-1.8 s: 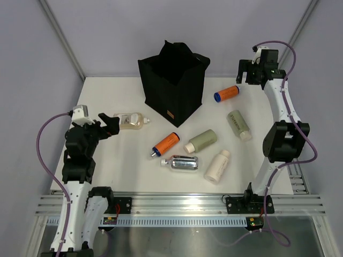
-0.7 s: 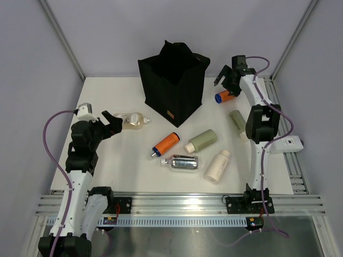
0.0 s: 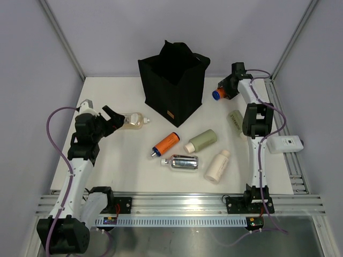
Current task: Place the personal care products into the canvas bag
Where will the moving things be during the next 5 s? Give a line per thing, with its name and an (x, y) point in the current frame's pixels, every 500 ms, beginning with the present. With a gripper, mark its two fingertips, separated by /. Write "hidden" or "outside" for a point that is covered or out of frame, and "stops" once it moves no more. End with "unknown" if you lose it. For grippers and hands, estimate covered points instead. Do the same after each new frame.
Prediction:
orange pump bottle: (226, 92) (229, 93) (225, 69) (200, 61) (174, 53) hidden hidden hidden hidden hidden hidden
clear amber bottle: (130, 121) (130, 121) (130, 121) (130, 121) (130, 121) (130, 120) (130, 119) (130, 117) (129, 120) (133, 123) (137, 106)
black canvas bag: (174, 83) (174, 83) (174, 83) (171, 83) (169, 84) stops
robot's left gripper: (109, 125)/(123, 116) (111, 124)/(124, 114) (113, 124)/(126, 115) (112, 126)/(126, 117) (112, 128)/(125, 119) (117, 136)/(125, 120) (125, 133)/(133, 118) (129, 125)/(134, 111) (125, 125)/(130, 117) (134, 128)/(140, 117) (139, 112)/(139, 103)
robot's right gripper: (219, 89)/(225, 97) (225, 93)/(228, 99) (220, 76)/(224, 79) (188, 49)/(195, 44) (170, 58)/(177, 54) (164, 67)/(174, 58) (168, 77)/(176, 67) (185, 89)/(190, 77) (189, 93)/(191, 83) (190, 97)/(190, 90) (191, 100)/(191, 92)

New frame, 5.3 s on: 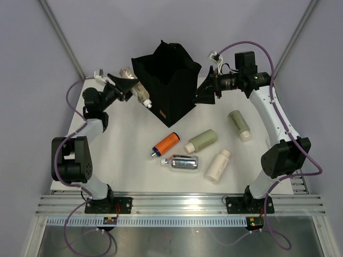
clear amber bottle: (135, 87) (158, 35) (165, 68) hidden hidden hidden hidden hidden hidden hidden hidden
green bottle with white cap: (201, 141) (201, 141) (201, 141) (201, 141) (201, 141) (199, 141) (200, 131) (199, 110) (188, 65) (164, 61) (160, 74)
robot's left gripper: (138, 86)/(138, 79) (156, 33)/(163, 29) (162, 73)/(173, 71) (164, 83)/(176, 85) (161, 80)/(176, 83) (143, 62)/(160, 64) (122, 109)/(139, 108) (130, 131)/(145, 128) (138, 137)/(152, 135) (140, 142)/(155, 140) (144, 144)/(159, 145)
robot's right gripper: (193, 101)/(195, 93) (196, 103)/(199, 96) (199, 107)/(202, 99) (207, 132)/(208, 119) (205, 147)/(199, 131) (202, 147)/(197, 137) (203, 141)/(203, 131) (195, 120)/(198, 113) (176, 57)/(185, 57) (152, 60)/(164, 59) (157, 85)/(165, 78)

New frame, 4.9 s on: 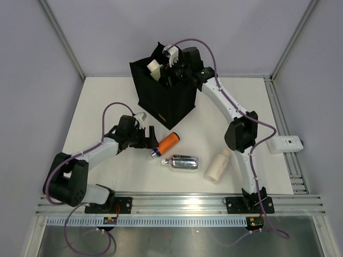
orange pump bottle: (165, 145) (166, 146) (165, 145) (161, 144) (156, 144) (154, 123) (162, 66) (165, 65) (165, 81) (165, 87) (166, 88)
green bottle with white cap: hidden hidden hidden (239, 125) (239, 125) (239, 125) (239, 125) (239, 125) (239, 125) (239, 125) (236, 110)
robot's left gripper: (144, 144)/(158, 145) (150, 140)/(164, 145) (153, 143)/(168, 150) (163, 139)/(172, 144) (152, 144)/(162, 147) (151, 121)/(161, 122) (157, 45)/(167, 44) (162, 71)/(171, 69) (161, 79)/(172, 78) (158, 76)/(173, 75) (126, 67)/(144, 66)
robot's right gripper: (157, 85)/(165, 78) (159, 99)/(167, 91) (162, 87)/(170, 77) (185, 75)/(192, 64) (199, 103)/(204, 93) (202, 116)/(207, 106) (203, 123)/(209, 114) (214, 127)/(224, 120) (221, 122)/(234, 116) (229, 123)/(244, 118) (231, 127)/(242, 124)

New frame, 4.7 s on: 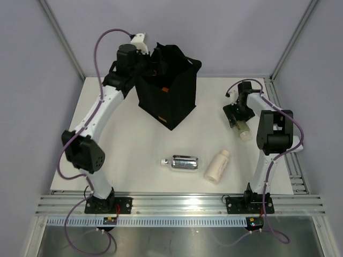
green bottle with white cap: (240, 125) (233, 99) (226, 73) (212, 47) (173, 57) (164, 79) stops
shiny silver bottle: (181, 162) (181, 162) (181, 162) (181, 162) (181, 162) (181, 162) (181, 162) (181, 162) (182, 162) (178, 158) (172, 153)
robot's left gripper: (150, 64)/(167, 64) (115, 90)/(133, 87) (109, 121)/(126, 115) (122, 131)/(137, 126) (132, 137)/(145, 132) (136, 136)/(149, 133) (154, 136)/(168, 144) (177, 140)/(185, 156) (185, 155)/(189, 172) (189, 152)/(194, 167) (170, 150)/(179, 161)
robot's right gripper: (231, 127)/(244, 121) (230, 125)/(240, 126) (225, 87)/(230, 92) (208, 40)/(214, 42) (153, 61)/(162, 54) (167, 90)/(171, 77) (164, 98)/(168, 82) (181, 73)/(188, 56) (216, 84)/(220, 72) (220, 100)/(224, 91) (219, 107)/(223, 101)

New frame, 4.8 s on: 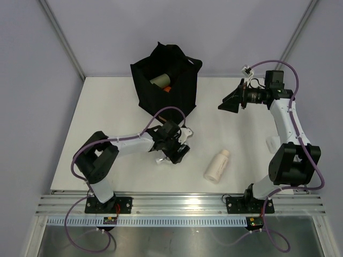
shiny silver bottle: (174, 154) (169, 151) (164, 149) (155, 148) (146, 128) (150, 64) (160, 63) (166, 80) (169, 87) stops
robot's left gripper: (172, 150)/(181, 161) (170, 148)/(179, 157) (162, 149)/(173, 156) (156, 151)/(166, 151) (149, 131)/(155, 125) (148, 59)/(153, 53) (161, 70)/(172, 66) (161, 85)/(175, 85) (157, 74)/(173, 75) (129, 65)/(150, 70) (115, 117)/(134, 117)
robot's right gripper: (219, 107)/(223, 100) (218, 108)/(222, 102) (218, 110)/(222, 104) (218, 112)/(222, 107) (218, 114)/(222, 109) (218, 115)/(222, 110) (218, 125)/(223, 118) (220, 144)/(221, 131) (221, 153)/(215, 136) (227, 168)/(216, 153) (224, 175)/(211, 164)

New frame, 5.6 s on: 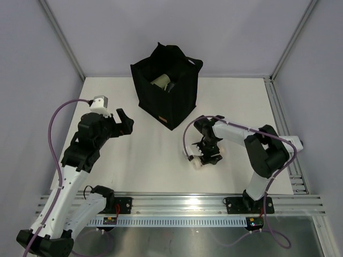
cream bottle: (207, 157) (198, 138) (191, 88) (185, 48) hidden hidden hidden hidden hidden hidden hidden
robot's left gripper: (114, 123)/(132, 120) (114, 127)/(133, 124) (116, 128)/(134, 124) (120, 127)/(137, 123) (120, 130)/(137, 126) (120, 130)/(137, 126) (119, 131)/(136, 127) (120, 131)/(137, 128) (124, 132)/(140, 129) stops
robot's right gripper: (214, 163)/(207, 153) (198, 152)/(198, 143) (187, 98)/(192, 90) (160, 58)/(172, 55) (160, 98)/(166, 88) (162, 96)/(168, 81) (189, 71)/(197, 55) (257, 132)/(266, 118) (285, 151)/(290, 135) (286, 151)/(285, 136) (282, 153)/(281, 139)

